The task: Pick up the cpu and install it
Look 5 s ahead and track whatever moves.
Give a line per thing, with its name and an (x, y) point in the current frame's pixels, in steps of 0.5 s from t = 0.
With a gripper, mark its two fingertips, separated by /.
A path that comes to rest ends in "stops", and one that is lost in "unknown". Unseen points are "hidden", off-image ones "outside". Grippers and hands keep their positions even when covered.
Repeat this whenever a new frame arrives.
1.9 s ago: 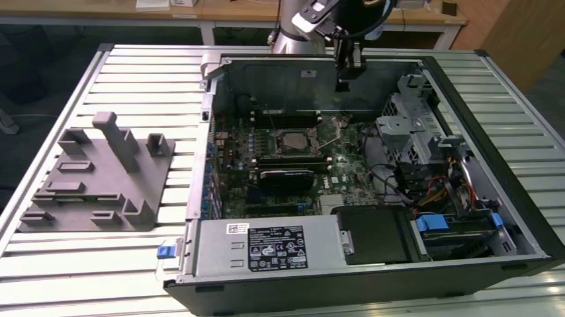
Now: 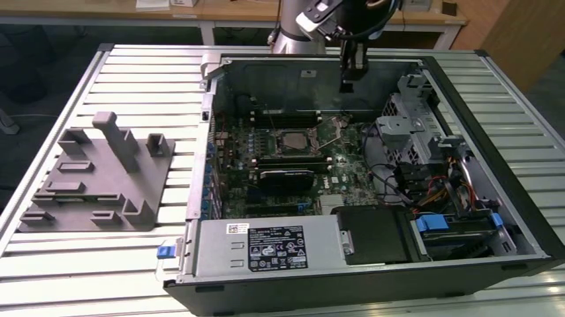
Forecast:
gripper: (344, 99)/(344, 98) (344, 100)/(344, 100) (344, 102)/(344, 102) (343, 103)/(343, 103) (343, 105)/(343, 104) (343, 105)/(343, 105) (343, 105)/(343, 105) (343, 107)/(343, 106) stops

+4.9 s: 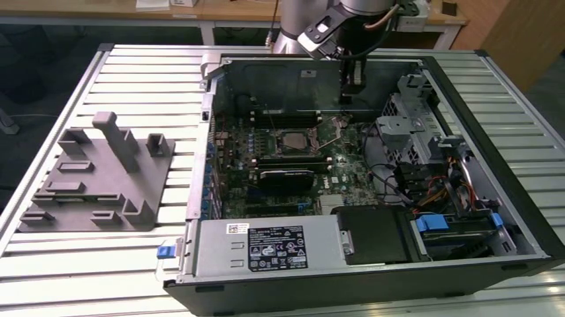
gripper: (344, 110)/(344, 110) (345, 111)/(345, 110) (345, 113)/(345, 112) (346, 115)/(346, 114) (347, 115)/(347, 115) (346, 117)/(346, 117) (347, 119)/(347, 118) (347, 121)/(346, 120) stops

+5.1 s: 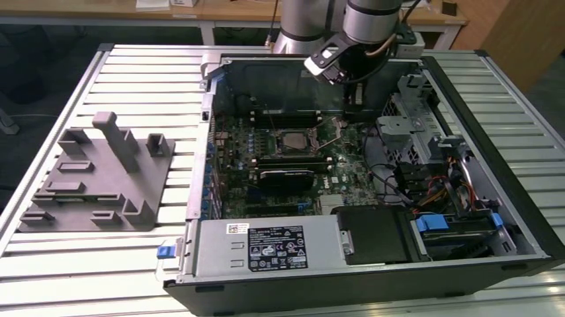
metal CPU socket load plate: (328, 133) (328, 133) (328, 133) (328, 133) (328, 133) (325, 132) (320, 132) (315, 131) (310, 134) (304, 137) (298, 140)
gripper: (347, 125)/(347, 125) (348, 126)/(348, 126) (348, 128)/(348, 127) (348, 129)/(348, 129) (348, 130)/(348, 130) (348, 131)/(347, 130) (342, 131)/(342, 131) (333, 131)/(333, 131) (324, 132)/(324, 132) (318, 132)/(318, 132) (317, 132)/(317, 132)

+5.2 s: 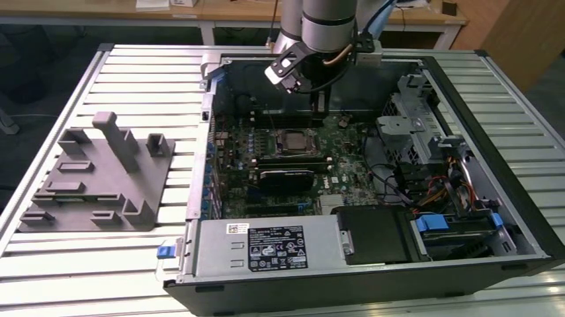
gripper: (317, 132)/(317, 132) (315, 133)/(315, 133) (315, 133)/(315, 133) (312, 134)/(312, 134) (310, 135)/(310, 135) (309, 136)/(309, 135) (305, 136)/(305, 136) (300, 137)/(300, 137) stops

